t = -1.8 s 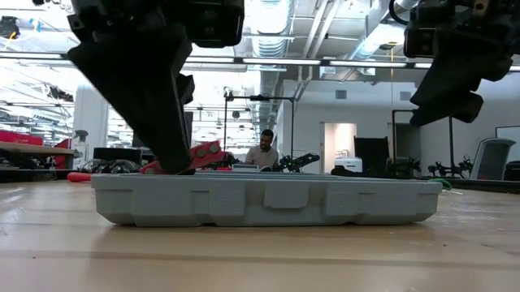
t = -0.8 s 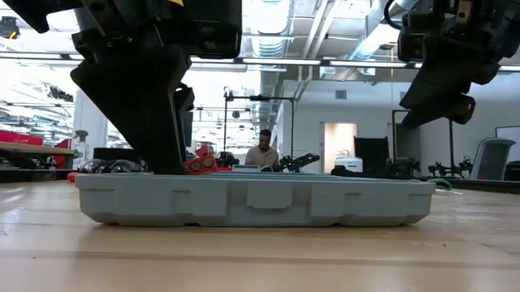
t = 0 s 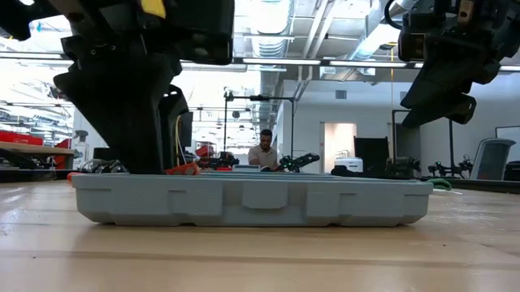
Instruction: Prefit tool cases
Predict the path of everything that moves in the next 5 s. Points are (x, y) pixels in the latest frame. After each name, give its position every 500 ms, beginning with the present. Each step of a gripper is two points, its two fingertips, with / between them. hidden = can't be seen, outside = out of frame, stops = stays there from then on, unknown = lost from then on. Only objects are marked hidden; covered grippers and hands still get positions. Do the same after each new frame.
grey plastic tool case: (253, 198) (245, 197) (235, 196) (225, 195) (221, 195) (221, 195) (221, 195) (255, 193) (280, 192) stops
red bit holder with metal sockets: (165, 174) (162, 177) (159, 177) (156, 177) (154, 178) (154, 178) (154, 178) (196, 176) (228, 175) stops
left gripper: (154, 186)/(167, 183) (151, 187)/(163, 184) (147, 187)/(159, 184) (143, 187)/(154, 184) (112, 184)/(114, 182) (63, 181)/(50, 178) (32, 195)/(8, 185) (90, 200)/(61, 187) (127, 196)/(98, 184) (134, 198)/(105, 185) (132, 200)/(105, 186)
right gripper: (403, 105)/(405, 125) (384, 59)/(382, 88) (385, 68)/(383, 94) (386, 76)/(385, 100) (364, 85)/(386, 111) (328, 94)/(387, 127) (269, 116)/(362, 142) (226, 146)/(333, 157) (231, 165)/(338, 166) (235, 173)/(340, 173) (233, 177)/(342, 178)

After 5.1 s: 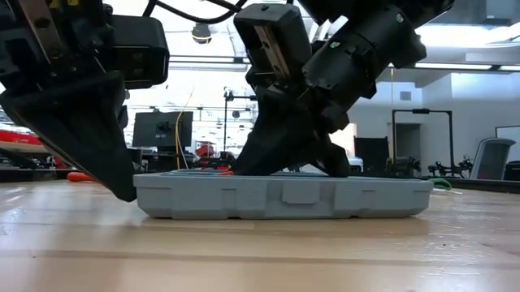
grey plastic tool case: (283, 195) (305, 198) (307, 195) (307, 195) (307, 195) (307, 195) (308, 195) (310, 195) (307, 194) (305, 194) (303, 193)
red bit holder with metal sockets: (227, 177) (249, 178) (257, 178) stops
left gripper: (131, 200)/(104, 186) (132, 210)/(102, 193) (138, 207)/(93, 187) (136, 202)/(63, 185) (115, 197)/(30, 201) (173, 171)/(55, 210) (197, 192)/(76, 207) (207, 194)/(88, 206) (210, 194)/(93, 205) (214, 195)/(99, 205) (217, 195)/(104, 204)
right gripper: (232, 178)/(343, 178) (252, 178)/(357, 179) (262, 171)/(363, 162) (261, 173)/(361, 165) (265, 174)/(363, 167) (267, 174)/(368, 169) (263, 173)/(364, 167) (257, 170)/(357, 163) (258, 170)/(359, 162) stops

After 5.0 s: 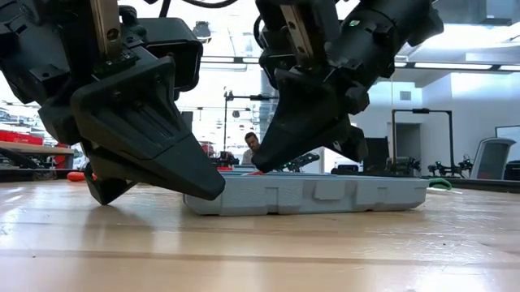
left gripper: (217, 195)/(104, 204) (217, 195)/(104, 204) (217, 197)/(105, 204) (226, 168)/(129, 173) (245, 172)/(156, 171) (244, 184)/(155, 181) (242, 186)/(153, 183) (241, 185)/(155, 183) (240, 184)/(160, 180) (246, 179)/(168, 173) (255, 168)/(175, 166)
right gripper: (259, 170)/(362, 161) (255, 169)/(355, 161) (249, 177)/(353, 173) (249, 177)/(353, 173) (250, 177)/(353, 173) (253, 177)/(356, 172) (256, 177)/(357, 170) (253, 179)/(356, 174) stops

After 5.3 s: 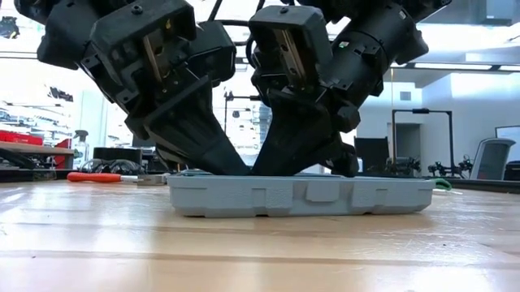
grey plastic tool case: (301, 194) (309, 195) (337, 198) (322, 196) (307, 194) stops
left gripper: (250, 179)/(175, 174) (257, 182)/(178, 180) (271, 187)/(180, 190) (255, 180)/(175, 181) (240, 173)/(171, 173) (234, 151)/(168, 151) (227, 129)/(165, 129) (207, 101)/(151, 104) (187, 102)/(131, 111) (170, 104)/(115, 117) (163, 115)/(111, 121)
right gripper: (253, 179)/(353, 177) (259, 176)/(361, 169) (261, 131)/(357, 134) (266, 65)/(325, 67) (272, 0)/(292, 0) (258, 0)/(278, 0) (243, 0)/(263, 0) (223, 0)/(244, 0) (176, 9)/(195, 12) (127, 36)/(146, 44) (123, 38)/(144, 47)

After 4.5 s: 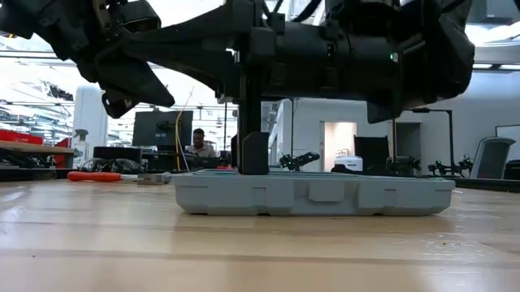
grey plastic tool case: (314, 194) (310, 194) (313, 194) (313, 195) (313, 195) (313, 195) (313, 195) (297, 195) (263, 195) (248, 193) (248, 193)
left gripper: (170, 105)/(115, 118) (163, 115)/(110, 121) (160, 120)/(109, 123) (158, 124)/(108, 124) (172, 103)/(118, 116) (202, 110)/(150, 124) (259, 139)/(203, 143) (252, 173)/(223, 166) (213, 180)/(208, 171) (197, 181)/(194, 173) (196, 181)/(193, 173)
right gripper: (123, 43)/(143, 52) (123, 38)/(144, 47) (130, 45)/(148, 53) (134, 9)/(153, 11) (216, 39)/(293, 69) (326, 99)/(422, 95) (426, 164)/(500, 144) (422, 187)/(518, 159) (365, 181)/(470, 154) (361, 181)/(463, 154) (396, 188)/(496, 160)

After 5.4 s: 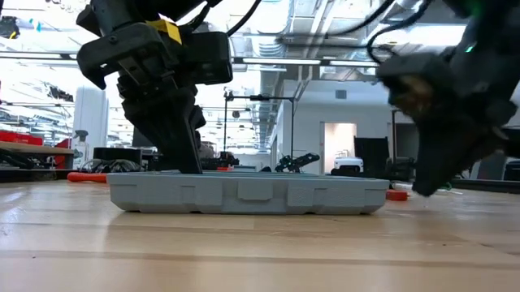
grey plastic tool case: (248, 193) (248, 193) (248, 193) (248, 193) (243, 193) (236, 193) (222, 194) (223, 194) (225, 194) (245, 194) (275, 195)
orange-red rectangular bit holder: (391, 195) (391, 195) (391, 195) (391, 195) (393, 194) (396, 194) (384, 185) (354, 155) (330, 126) (324, 116) (318, 111)
left gripper: (196, 181)/(193, 173) (196, 181)/(193, 173) (196, 181)/(193, 173) (192, 180)/(189, 172) (175, 183)/(178, 175) (154, 186)/(165, 178) (157, 150)/(161, 145) (140, 153)/(132, 148) (107, 179)/(86, 171) (104, 195)/(48, 177) (119, 209)/(22, 183)
right gripper: (421, 193)/(518, 164) (396, 187)/(468, 175) (370, 180)/(415, 187) (375, 191)/(410, 197) (380, 193)/(408, 196) (388, 195)/(405, 195) (382, 189)/(395, 186) (354, 158)/(362, 159) (328, 128)/(333, 134) (324, 118)/(325, 126) (318, 113)/(318, 122)

